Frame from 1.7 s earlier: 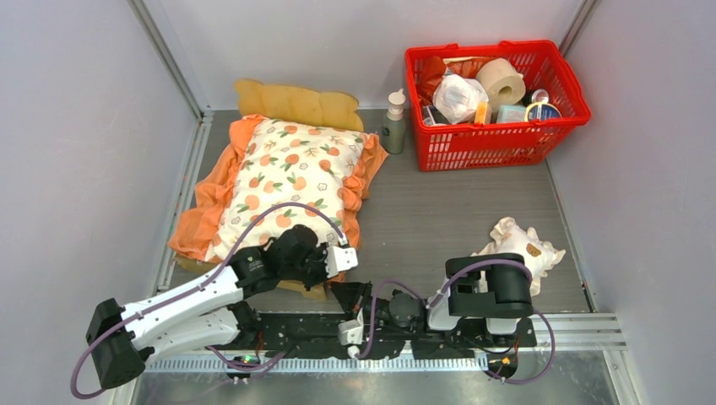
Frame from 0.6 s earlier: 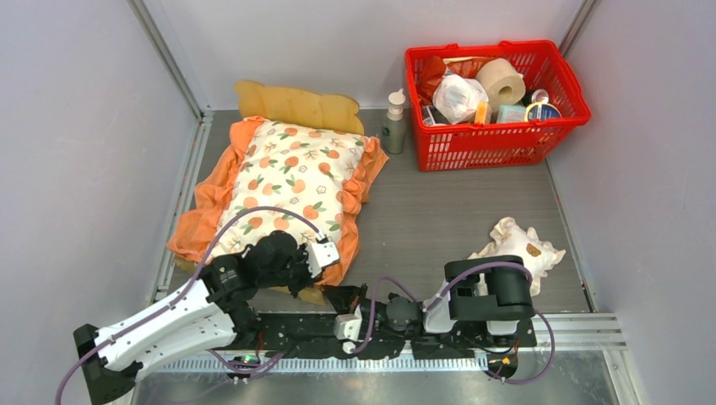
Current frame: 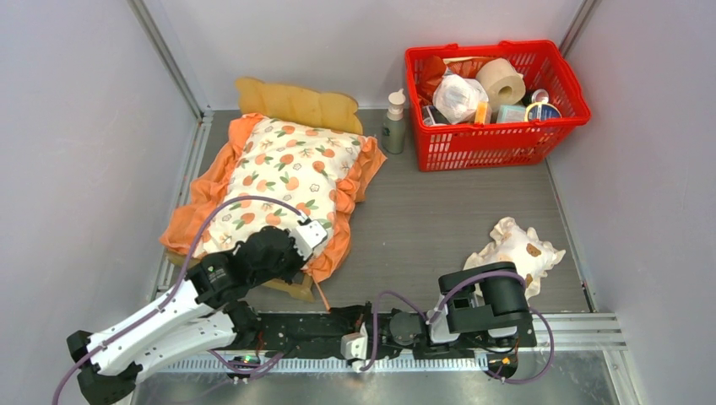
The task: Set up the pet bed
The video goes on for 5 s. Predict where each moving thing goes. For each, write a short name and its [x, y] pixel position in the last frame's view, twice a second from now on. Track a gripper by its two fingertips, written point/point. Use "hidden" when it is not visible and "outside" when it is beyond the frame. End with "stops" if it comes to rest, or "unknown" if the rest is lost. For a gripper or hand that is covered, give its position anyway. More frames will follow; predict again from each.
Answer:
robot's left gripper: [306, 256]/[306, 256] [309, 265]/[309, 265] [302, 278]/[302, 278] [285, 277]/[285, 277] [278, 276]/[279, 276] [279, 277]/[279, 277] [278, 276]/[278, 276] [276, 274]/[276, 274] [255, 263]/[275, 263] [233, 228]/[259, 229] [255, 256]/[273, 256]
robot's right gripper: [328, 312]/[328, 311] [331, 304]/[331, 303] [329, 299]/[329, 298] [350, 304]/[350, 303] [338, 315]/[344, 304] [299, 309]/[305, 295] [305, 304]/[305, 303] [315, 299]/[315, 298] [323, 305]/[332, 290] [303, 245]/[326, 238] [304, 253]/[326, 251]

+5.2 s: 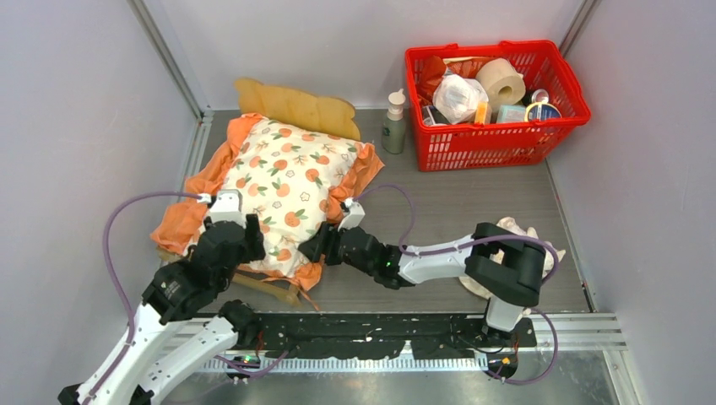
orange-print ruffled mattress: [273, 195] [270, 180] [268, 178] [268, 180] [267, 183] [267, 184] [267, 185] [267, 185] [278, 185] [296, 183] [299, 182]
wooden pet bed frame: [270, 196] [267, 189] [266, 186] [266, 186] [266, 186] [266, 186] [266, 186] [266, 186] [273, 188] [289, 186] [291, 186]
robot's left gripper: [239, 234]/[262, 233] [217, 222]/[242, 218] [208, 217]/[232, 211] [243, 230]/[265, 228] [223, 226]/[246, 220] [218, 223]/[240, 216] [215, 223]/[238, 216] [215, 225]/[238, 218] [215, 224]/[238, 218] [210, 220]/[234, 212] [216, 181]/[239, 172]
robot's right gripper: [302, 246]/[318, 245] [308, 219]/[317, 218] [310, 215]/[325, 208] [309, 242]/[326, 232] [290, 264]/[303, 256] [294, 269]/[312, 254] [277, 296]/[290, 276] [278, 284]/[289, 269] [304, 275]/[305, 273] [345, 263]/[346, 261] [347, 268]/[367, 256]

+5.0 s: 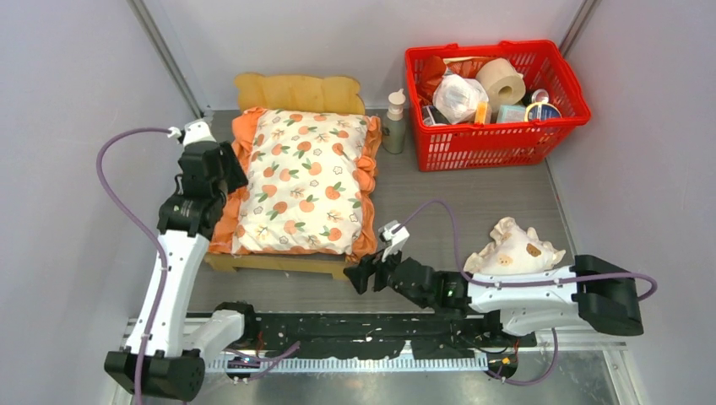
orange-print ruffled mattress: [299, 182] [298, 182] [300, 181] [306, 178] [307, 178] [304, 183] [296, 191] [289, 194] [284, 186] [278, 176] [278, 175]
wooden pet bed frame: [291, 186] [291, 186] [293, 184] [300, 179] [300, 179] [297, 182] [289, 190] [283, 193] [277, 186] [272, 179] [272, 176]
robot's left gripper: [214, 178]/[237, 170] [201, 173]/[223, 162] [207, 175]/[229, 166] [223, 173]/[239, 166] [230, 181]/[242, 175] [235, 186]/[236, 185] [223, 214]/[224, 213] [222, 219]/[223, 218] [222, 225]/[223, 225] [232, 220]/[234, 218] [208, 223]/[220, 208]
robot's right gripper: [345, 271]/[366, 258] [334, 283]/[364, 267] [359, 264]/[390, 255] [362, 263]/[393, 254] [360, 262]/[390, 253] [366, 260]/[395, 252] [366, 271]/[390, 264] [358, 257]/[377, 253] [353, 238]/[374, 233] [360, 216]/[381, 210] [345, 224]/[368, 210]

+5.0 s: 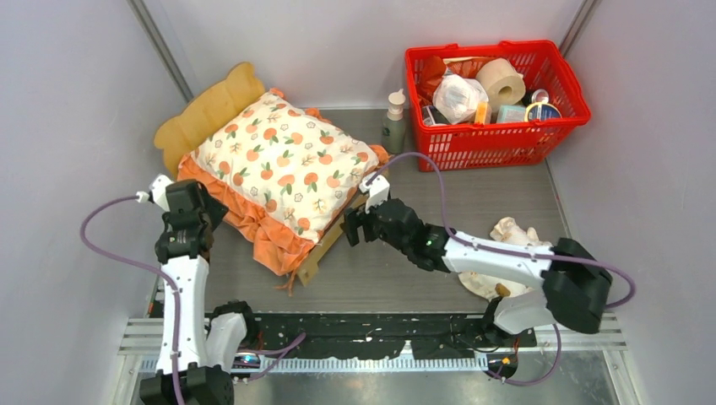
robot's left gripper: [205, 222]/[218, 206] [208, 231]/[222, 216] [212, 241]/[226, 227] [225, 246]/[240, 235] [253, 240]/[264, 234] [277, 248]/[286, 244] [291, 255]/[300, 253] [297, 250]/[297, 250] [290, 225]/[290, 225] [289, 202]/[289, 202] [289, 194]/[289, 194]
robot's right gripper: [342, 226]/[366, 211] [296, 262]/[305, 229] [288, 263]/[288, 261] [297, 217]/[298, 217] [305, 196]/[306, 195] [305, 194]/[305, 194] [303, 193]/[304, 193] [302, 192]/[303, 192] [302, 197]/[316, 193] [299, 229]/[314, 221] [282, 259]/[296, 251]

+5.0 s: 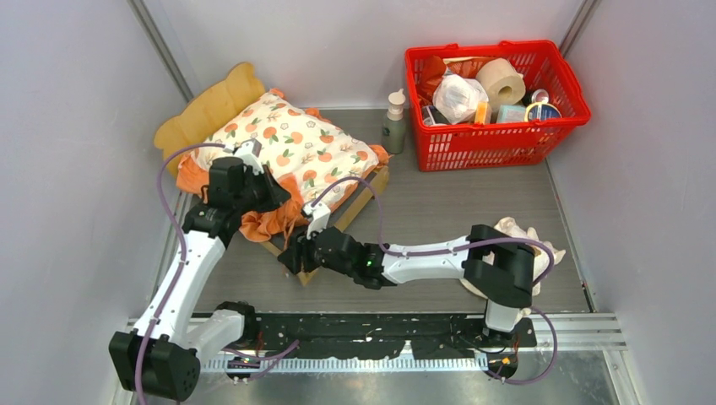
robot's left gripper: [289, 194]/[289, 194] [287, 188]/[287, 188] [285, 181]/[285, 181] [286, 181]/[286, 181] [286, 177]/[286, 177] [286, 179]/[286, 179] [286, 179]/[286, 179] [282, 191]/[282, 191] [278, 205]/[278, 205] [275, 217]/[275, 217] [274, 228]/[274, 228]
robot's right gripper: [280, 258]/[294, 250] [285, 249]/[286, 248] [286, 231]/[287, 231] [289, 225]/[289, 224] [285, 222]/[286, 222] [287, 220]/[287, 220] [292, 230]/[292, 230] [292, 239]/[292, 239] [290, 251]/[291, 250] [289, 253]/[290, 253] [287, 251]/[296, 249]

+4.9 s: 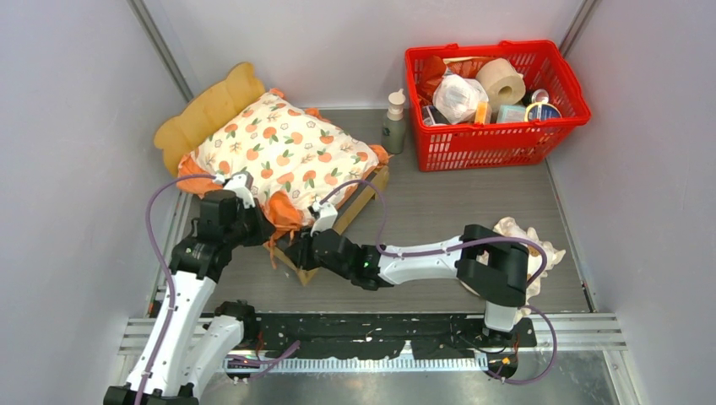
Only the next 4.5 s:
robot's left gripper: [273, 227]/[274, 227] [273, 234]/[273, 234] [275, 243]/[275, 243] [280, 241]/[280, 241] [279, 232]/[279, 232] [280, 223]/[280, 223] [280, 223]/[280, 223] [280, 224]/[280, 224] stops
robot's right gripper: [288, 251]/[293, 250] [293, 249]/[316, 243] [306, 248]/[326, 248] [318, 228]/[330, 227] [320, 235]/[335, 225] [327, 276]/[322, 261] [310, 274]/[299, 269] [307, 269]/[296, 267] [300, 261]/[288, 257] [293, 255]/[292, 254]

